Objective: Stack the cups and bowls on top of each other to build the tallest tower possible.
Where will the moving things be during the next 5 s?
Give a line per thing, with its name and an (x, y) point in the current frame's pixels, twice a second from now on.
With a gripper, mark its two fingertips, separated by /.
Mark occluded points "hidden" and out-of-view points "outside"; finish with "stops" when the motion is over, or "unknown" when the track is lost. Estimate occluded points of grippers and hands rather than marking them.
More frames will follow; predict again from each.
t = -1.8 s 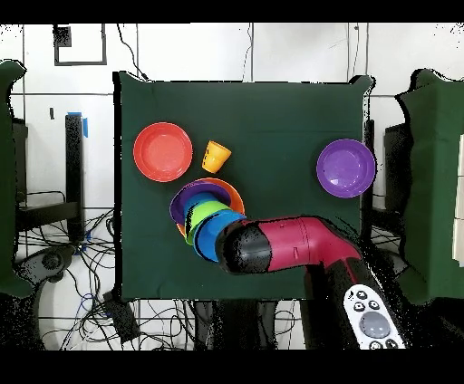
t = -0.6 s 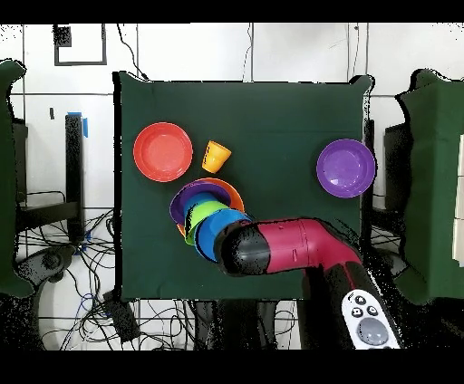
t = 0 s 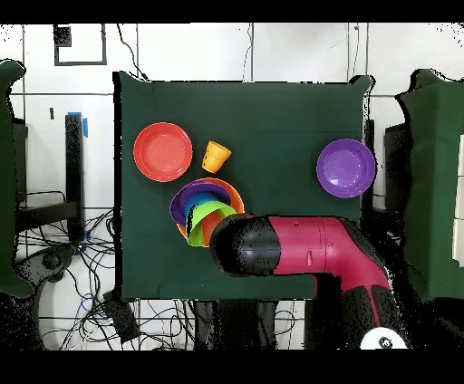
gripper: (248, 226)/(266, 226) (253, 225)/(272, 227) (259, 219)/(278, 221) (276, 220)/(295, 222) (287, 218)/(305, 219) (286, 216)/(303, 216) stops

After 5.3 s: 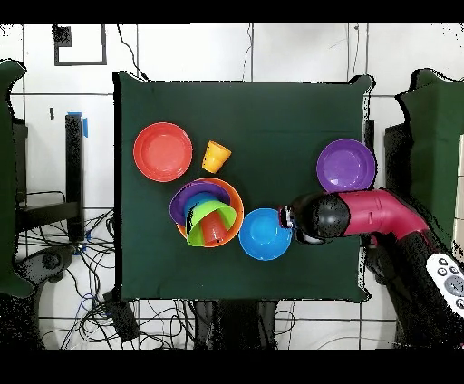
gripper: (288, 216)/(302, 215) (288, 213)/(302, 212) (297, 207)/(310, 206) (309, 194)/(323, 193) (311, 187)/(325, 185) (311, 186)/(325, 183) (309, 188)/(322, 185) (312, 185)/(325, 183) (316, 181)/(329, 179) (313, 182)/(325, 180) (310, 182)/(322, 180)

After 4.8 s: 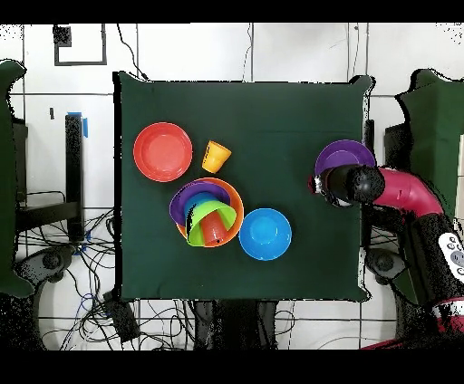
shallow purple bowl: (344, 170) (341, 174) (342, 173) (346, 171) (351, 166) (349, 154) (348, 154) (352, 159) (339, 185) (315, 199) (290, 205)
gripper: (310, 182)/(323, 180) (310, 181)/(321, 179) (311, 180)/(320, 178) (312, 179)/(320, 177) (325, 169)/(326, 169) (324, 161)/(324, 161) (325, 165)/(325, 165) (327, 177)/(327, 177) (314, 203)/(314, 203) (291, 216)/(291, 216) (263, 223)/(263, 223)

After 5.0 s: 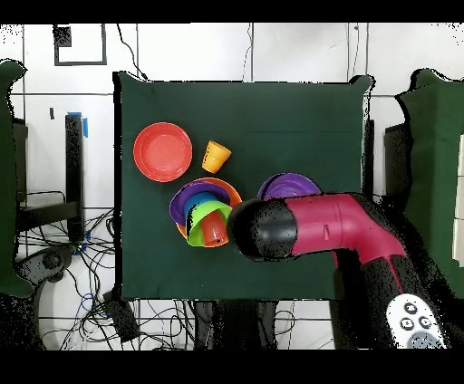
shallow purple bowl: (290, 205) (256, 211) (231, 215) (218, 218) (227, 213) (242, 217) (244, 220) (249, 216) (253, 212) (251, 213) (232, 215)
gripper: (263, 223)/(263, 223) (227, 230)/(227, 230) (200, 228)/(200, 228) (190, 232)/(190, 232) (196, 227)/(196, 227) (213, 220)/(213, 220) (219, 221)/(219, 221) (223, 217)/(223, 217) (230, 213)/(230, 213) (230, 219)/(230, 219) (199, 223)/(199, 223)

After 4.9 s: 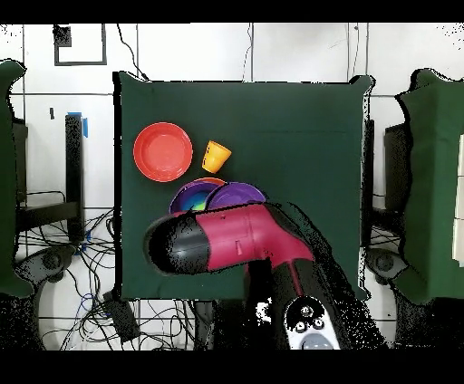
shallow purple bowl: (236, 214) (212, 220) (215, 220) (216, 221) (219, 220) (225, 218) (227, 222) (223, 223) (224, 224) (229, 225) (232, 226)
gripper: (206, 221)/(206, 221) (182, 228)/(182, 228) (184, 227)/(184, 227) (185, 229)/(185, 229) (188, 227)/(188, 227) (191, 225)/(194, 224) (186, 230)/(201, 229) (187, 234)/(202, 233) (186, 234)/(201, 233) (187, 231)/(202, 230) (188, 228)/(203, 227)

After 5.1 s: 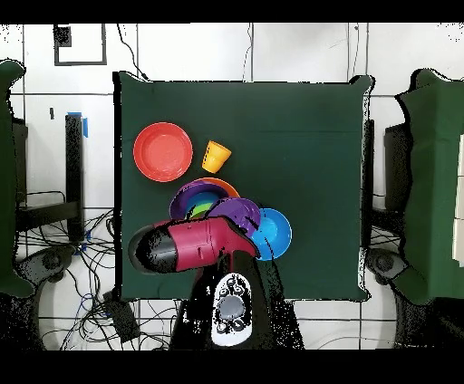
shallow purple bowl: (232, 227) (232, 228) (232, 228) (227, 230) (227, 230) (227, 230) (228, 229) (225, 227) (221, 223) (221, 219) (221, 218)
lime green bowl: (209, 225) (209, 225) (209, 225) (202, 223) (202, 223) (202, 223) (202, 222) (200, 218) hidden hidden hidden
deep purple bowl: (200, 205) (200, 205) (200, 205) (199, 202) (199, 202) (199, 202) (199, 202) (197, 199) (194, 196) (190, 192) (190, 192)
small blue bowl: (202, 212) (202, 212) (202, 212) (200, 210) (200, 210) (200, 210) (200, 210) (199, 206) (195, 202) (191, 199) (191, 199)
large orange bowl: (209, 212) (209, 212) (209, 212) (207, 212) (207, 212) (207, 212) (207, 212) (205, 211) (199, 209) (195, 204) (195, 204)
gripper: (188, 228)/(203, 227) (189, 228)/(203, 227) (189, 229)/(204, 229) (197, 229)/(197, 229) (198, 231)/(198, 231) (198, 230)/(198, 230) (197, 225)/(197, 225) (196, 221)/(196, 221) (195, 215)/(195, 215) (196, 212)/(196, 212) (197, 212)/(197, 212)

